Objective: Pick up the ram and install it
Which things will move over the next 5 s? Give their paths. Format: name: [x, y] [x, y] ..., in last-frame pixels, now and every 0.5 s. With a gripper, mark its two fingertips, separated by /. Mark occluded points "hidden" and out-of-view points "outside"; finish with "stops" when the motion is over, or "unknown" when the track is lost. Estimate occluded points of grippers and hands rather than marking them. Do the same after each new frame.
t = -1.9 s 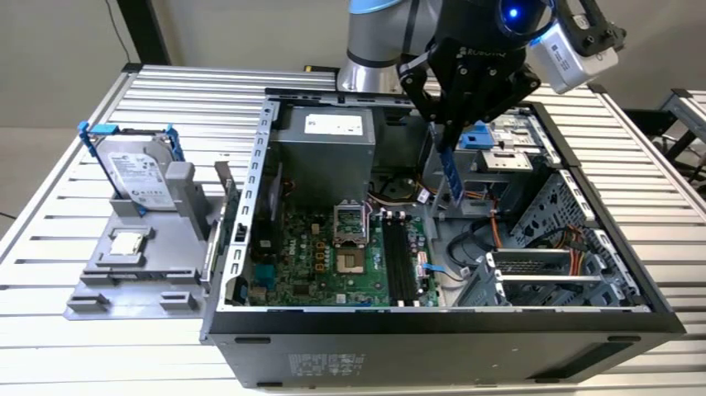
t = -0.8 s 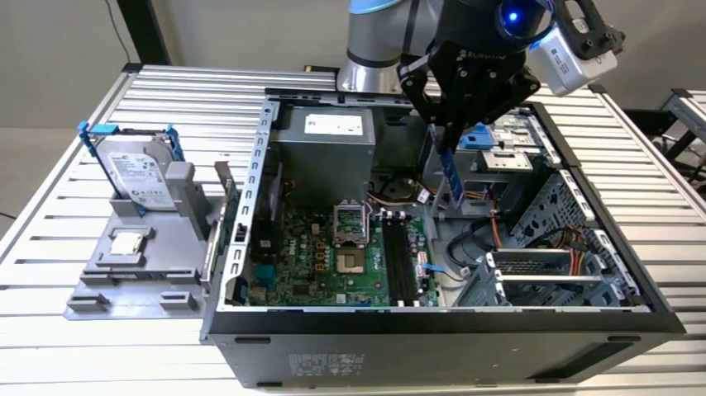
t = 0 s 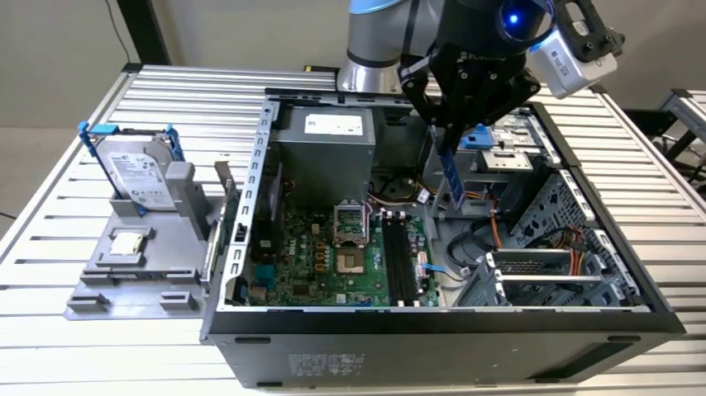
blue RAM stick: [447, 166] [449, 168] [449, 169] [449, 170] [449, 172] [447, 175] [445, 178] [443, 181] [443, 184] stops
gripper: [444, 149]/[444, 149] [445, 151]/[445, 151] [446, 152]/[446, 152] [446, 152]/[446, 152] [445, 156]/[445, 156] [443, 161]/[443, 161] [441, 165]/[441, 165] [440, 167]/[440, 167] [440, 170]/[440, 170] stops

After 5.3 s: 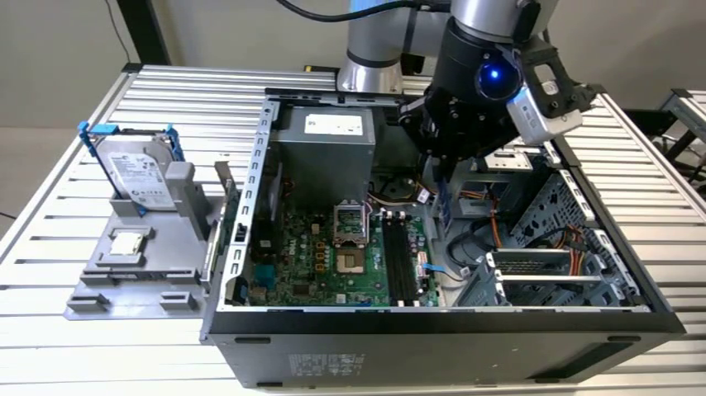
blue RAM stick: [442, 190] [441, 197] [439, 202] [437, 208] [435, 213] [433, 219] [430, 224] [427, 229] [423, 232] [420, 236] [417, 239]
gripper: [440, 177]/[440, 177] [439, 182]/[439, 182] [437, 187]/[437, 187] [436, 193]/[436, 193] [435, 197]/[435, 197] [433, 202]/[433, 202] [432, 207]/[432, 207] [425, 211]/[425, 211] [419, 216]/[419, 216] [417, 220]/[417, 220] [416, 224]/[416, 224]

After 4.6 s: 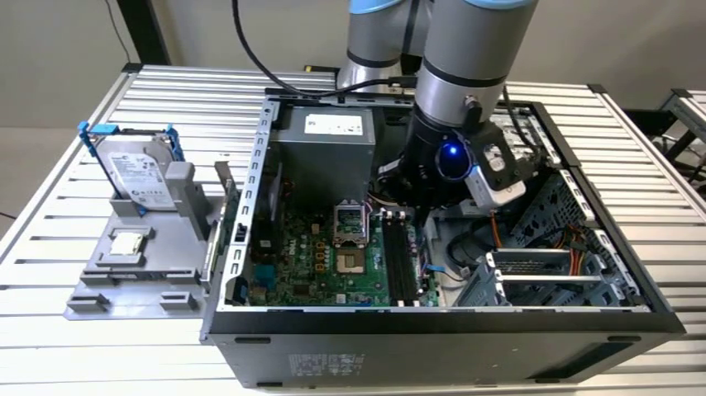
blue RAM stick: [419, 236] [417, 240] [416, 243] [415, 246] [414, 249] [414, 251] stops
gripper: [417, 221]/[417, 221] [415, 225]/[415, 225] [414, 229]/[414, 229] [414, 232]/[414, 232] [413, 234]/[413, 234] [413, 238]/[413, 238] stops

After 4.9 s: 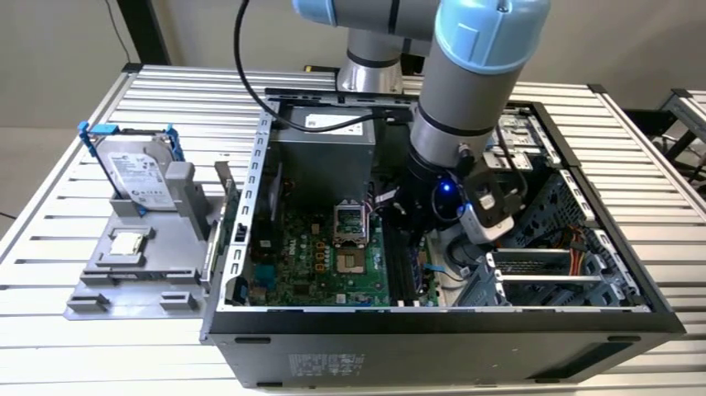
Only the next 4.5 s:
gripper: [411, 241]/[411, 241] [411, 242]/[411, 242] [411, 243]/[411, 243] [411, 243]/[411, 243] [410, 244]/[410, 244] [410, 244]/[410, 244] [409, 246]/[409, 246] [409, 247]/[409, 247] [440, 242]/[381, 241] [443, 234]/[382, 233]

